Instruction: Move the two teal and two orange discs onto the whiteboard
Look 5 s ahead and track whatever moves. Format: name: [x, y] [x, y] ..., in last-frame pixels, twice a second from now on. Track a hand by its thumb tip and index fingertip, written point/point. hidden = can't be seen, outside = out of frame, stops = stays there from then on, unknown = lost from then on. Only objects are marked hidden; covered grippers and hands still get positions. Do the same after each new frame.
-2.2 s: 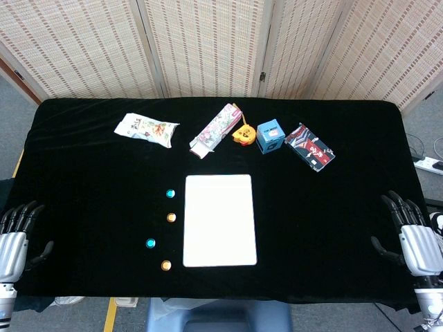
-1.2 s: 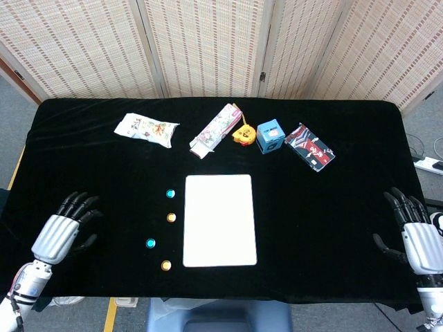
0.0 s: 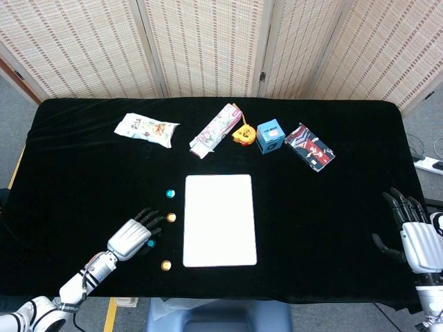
teal disc: [150, 243] [151, 243] [151, 243] [151, 241] [159, 234] [182, 221] [197, 212] [201, 209] stops
left robot hand: [149, 249]/[160, 235] [148, 249]/[158, 236] [148, 249]/[156, 237] [147, 247]/[154, 236] [155, 240]/[162, 229] [178, 226]/[186, 215] [193, 216]/[201, 206] [195, 213]/[205, 200] [186, 208]/[197, 192] [164, 201]/[170, 188] [167, 199]/[173, 189]

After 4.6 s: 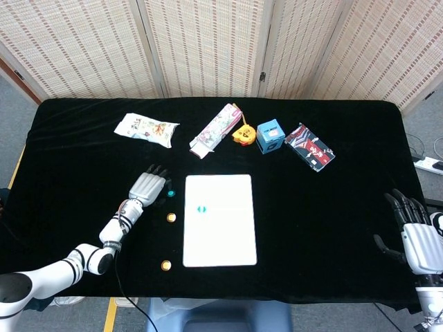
teal disc: [171, 194] [173, 194] [174, 194] [193, 197] [200, 204] [195, 207] stops
left robot hand: [165, 200]/[170, 188] [168, 199]/[173, 189] [170, 198]/[174, 188] [189, 202]/[194, 191] [196, 209]/[202, 199] [191, 211]/[197, 202] [187, 212]/[194, 202] [182, 213]/[190, 201] [170, 216]/[178, 204] [168, 224]/[176, 212] [168, 223]/[176, 212]

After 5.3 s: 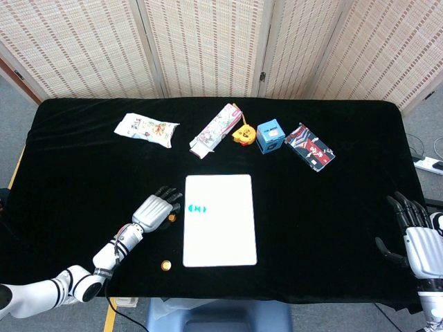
orange disc: [172, 217] [172, 216] [170, 215] [190, 223] [206, 233] [210, 236] stops
left robot hand: [169, 223]/[176, 212] [169, 222]/[175, 211] [167, 221]/[174, 210] [187, 229]/[195, 219] [203, 238]/[213, 228] [201, 241]/[215, 230] [181, 245]/[192, 235] [165, 264]/[178, 254] [164, 270]/[176, 261] stops
right robot hand: [377, 238]/[388, 196] [376, 238]/[387, 196] [375, 237]/[385, 196] [374, 237]/[385, 196] [376, 238]/[387, 197] [377, 239]/[388, 198] [372, 238]/[383, 196] [367, 237]/[377, 196] stops

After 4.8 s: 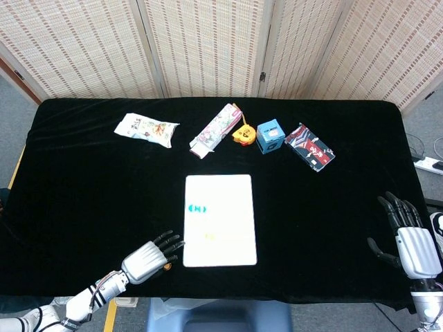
orange disc: [167, 266] [166, 266] [167, 265] [176, 247] [192, 237] [197, 235] stops
left robot hand: [163, 270]/[173, 261] [162, 270]/[171, 260] [162, 268]/[170, 260] [171, 251]/[180, 241] [187, 241]/[195, 232] [192, 238]/[201, 229] [192, 238]/[201, 229] [186, 230]/[201, 210] [128, 202]/[134, 172] [80, 217]/[79, 185] [52, 226]/[46, 193]
right robot hand: [369, 239]/[379, 197] [370, 239]/[380, 198] [371, 239]/[381, 198] [371, 239]/[381, 197] [371, 239]/[381, 197] [373, 239]/[383, 198] [374, 240]/[385, 199] [377, 239]/[387, 197] stops

